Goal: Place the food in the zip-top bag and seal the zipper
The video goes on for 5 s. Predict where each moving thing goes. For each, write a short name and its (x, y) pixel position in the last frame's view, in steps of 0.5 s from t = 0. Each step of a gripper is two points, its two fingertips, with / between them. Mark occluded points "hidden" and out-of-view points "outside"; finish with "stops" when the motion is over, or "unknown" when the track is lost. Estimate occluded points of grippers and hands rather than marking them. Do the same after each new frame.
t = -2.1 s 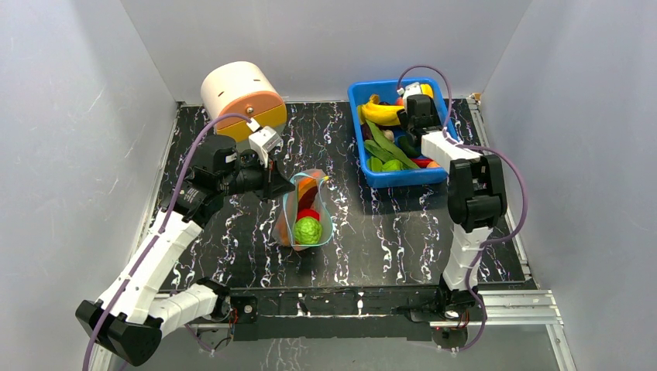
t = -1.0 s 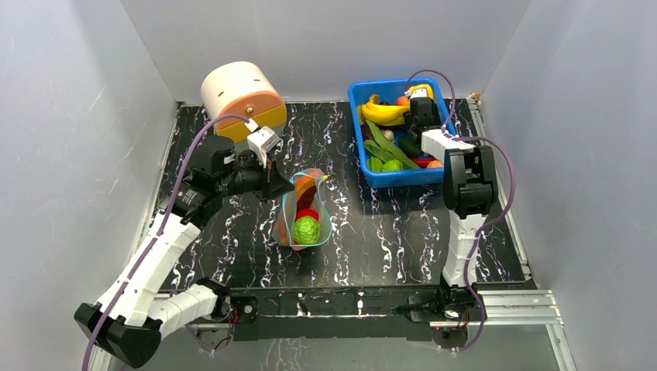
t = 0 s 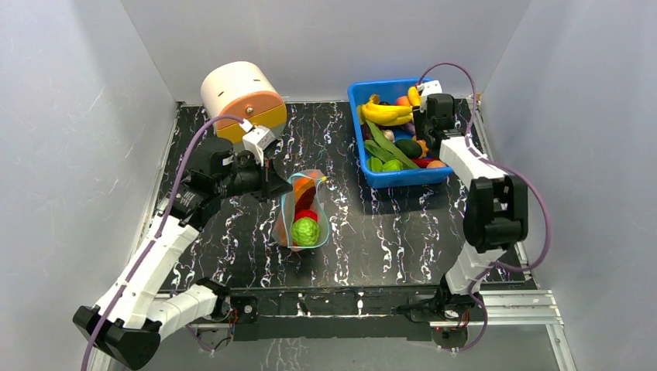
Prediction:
clear zip-top bag with toy food: (301, 211) (304, 209) (306, 207) (307, 207) (306, 207) (306, 208) (305, 211) (303, 214) (306, 220) (307, 225) (307, 227)
white garlic bulb: hidden hidden (412, 209) hidden (520, 229) hidden hidden hidden hidden hidden hidden
robot's left gripper: (292, 186)/(292, 186) (294, 183)/(294, 183) (295, 182)/(295, 182) (295, 181)/(295, 181) (293, 183)/(293, 183) (294, 185)/(294, 185) (292, 189)/(292, 189) (289, 194)/(289, 194) (293, 205)/(293, 205) stops
robot's right gripper: (422, 128)/(431, 126) (395, 132)/(403, 129) (354, 142)/(356, 141) (361, 146)/(370, 142) (386, 144)/(403, 148) (462, 153)/(477, 170) (497, 185)/(509, 210) (512, 203)/(520, 230) (520, 205)/(532, 230) (510, 222)/(526, 243) (513, 218)/(526, 236)

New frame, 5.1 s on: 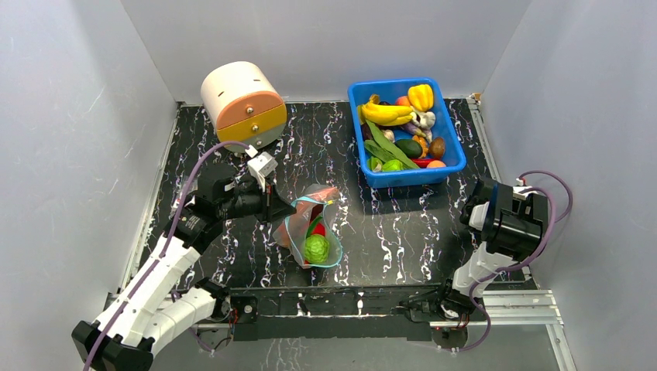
clear zip-top bag with toy food: (307, 228) (308, 227) (308, 226) (307, 225) (306, 224) (308, 220) (307, 210) (307, 208) (307, 212) stops
white garlic bulb: hidden hidden hidden hidden hidden hidden (383, 147) (359, 167) (327, 193) (321, 200) (320, 205)
robot's left gripper: (296, 209)/(296, 209) (298, 207)/(298, 207) (297, 206)/(297, 206) (295, 205)/(295, 205) (292, 205)/(292, 205) (296, 198)/(296, 198) (296, 183)/(296, 183) (299, 184)/(299, 184) (302, 187)/(302, 187) stops
robot's right gripper: (512, 218)/(527, 237) (514, 221)/(521, 230) (515, 221)/(521, 229) (511, 205)/(518, 212) (491, 159)/(501, 166) (449, 131)/(460, 133) (384, 147)/(392, 142) (351, 177)/(354, 167) (322, 202)/(323, 193) (316, 209)/(321, 193) (327, 202)/(331, 184)

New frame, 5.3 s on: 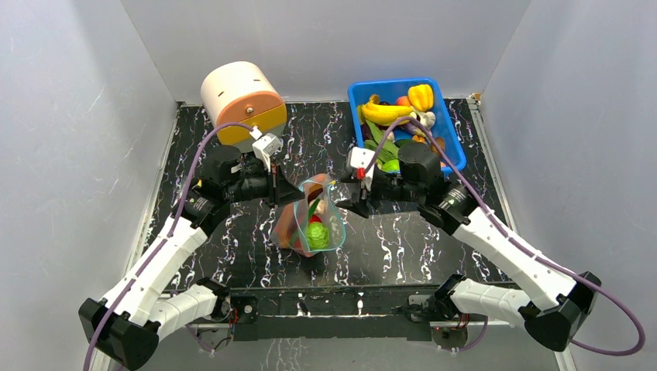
clear zip-top bag with toy food: (307, 217) (307, 224) (308, 227) (309, 229) (310, 233) (311, 236) (318, 234) (340, 228) (314, 223) (299, 220) (296, 221)
white garlic bulb: (319, 208) (320, 214) (320, 218) (320, 220) (320, 223) (321, 227) (327, 225) (345, 210) (325, 209) (316, 209) (317, 212)
robot's left gripper: (304, 194)/(304, 194) (308, 199)/(308, 199) (309, 203)/(309, 203) (308, 202)/(308, 202) (305, 209)/(305, 209) (306, 212)/(306, 212) (302, 200)/(305, 208) (304, 167)/(309, 182) (318, 156)/(323, 169) (325, 171)/(328, 178) (328, 185)/(328, 185)
robot's right gripper: (335, 203)/(338, 183) (341, 211)/(341, 192) (333, 202)/(333, 198) (334, 199)/(334, 196) (333, 211)/(334, 203) (329, 206)/(329, 202) (330, 205)/(330, 205) (336, 184)/(336, 184) (331, 188)/(331, 188) (322, 180)/(322, 180) (326, 190)/(326, 190)

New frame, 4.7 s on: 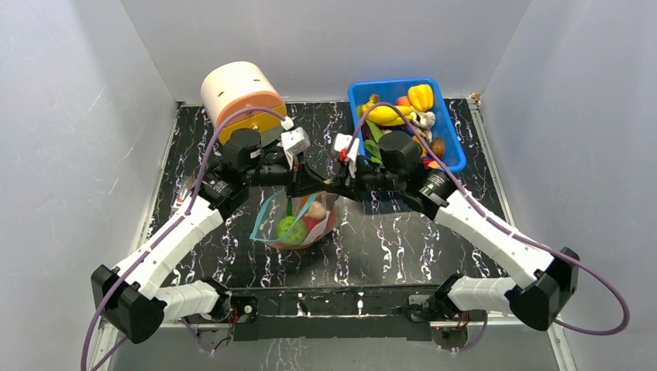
robot's left gripper: (328, 184)/(328, 184) (328, 195)/(328, 195) (328, 198)/(328, 198) (328, 200)/(328, 200) (325, 191)/(326, 200) (322, 185)/(322, 190) (319, 185)/(320, 190) (317, 182)/(318, 188) (318, 186)/(318, 186) stops
robot's right gripper: (326, 189)/(326, 189) (329, 205)/(330, 197) (327, 202)/(329, 188) (328, 205)/(329, 186) (322, 198)/(322, 198) (319, 200)/(319, 200) (317, 193)/(317, 193) stops

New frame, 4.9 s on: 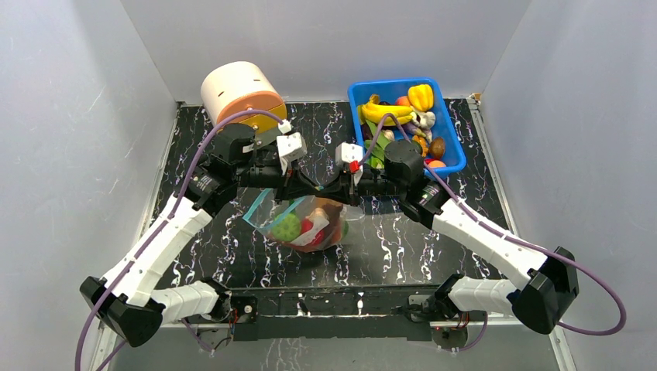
clear zip-top bag with toy food: (302, 219) (309, 218) (310, 219) (307, 222) (302, 223) (304, 223) (307, 222) (307, 222) (305, 217) (309, 217) (318, 213)
white garlic bulb: (319, 216) (324, 215) (327, 217) (323, 218) (318, 216) (322, 215) (325, 216) (325, 216) (325, 212) (326, 215) (334, 209)
robot's left gripper: (317, 189)/(317, 189) (315, 187)/(315, 188) (313, 190)/(313, 190) (306, 197)/(306, 197) (305, 200)/(305, 200) (315, 193)/(315, 193) (316, 194)/(316, 194) (314, 192)/(314, 192) (308, 192)/(308, 193) (304, 198)/(304, 198) (298, 204)/(298, 204)
robot's right gripper: (315, 193)/(315, 193) (319, 190)/(319, 190) (328, 190)/(328, 190) (341, 179)/(341, 179) (339, 197)/(340, 181) (330, 199)/(328, 181) (320, 196)/(319, 184) (320, 186)/(320, 186) (326, 176)/(326, 176) (337, 173)/(337, 173) (350, 163)/(350, 163)

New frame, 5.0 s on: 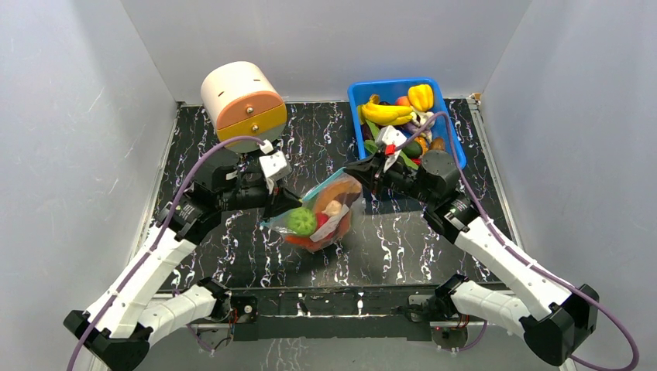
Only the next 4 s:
clear zip-top bag with toy food: (318, 213) (326, 217) (334, 220) (342, 223) (327, 219) (311, 214) (287, 210) (283, 212) (280, 213)
white garlic bulb: (334, 209) (340, 213) (347, 217) (353, 220) (333, 218) (316, 212) (287, 206) (284, 203) (281, 201)
robot's left gripper: (301, 202)/(301, 202) (295, 209)/(296, 209) (292, 215)/(292, 215) (292, 226)/(293, 226) (295, 220)/(295, 220) (277, 211)/(277, 211) (253, 201)/(253, 201) (230, 192)/(262, 188) (232, 171)/(262, 170)
robot's right gripper: (346, 166)/(346, 166) (357, 159)/(357, 159) (369, 157)/(369, 157) (377, 174)/(377, 174) (370, 169)/(378, 162) (375, 167)/(401, 150) (376, 164)/(402, 157) (379, 162)/(406, 158) (383, 156)/(409, 155)

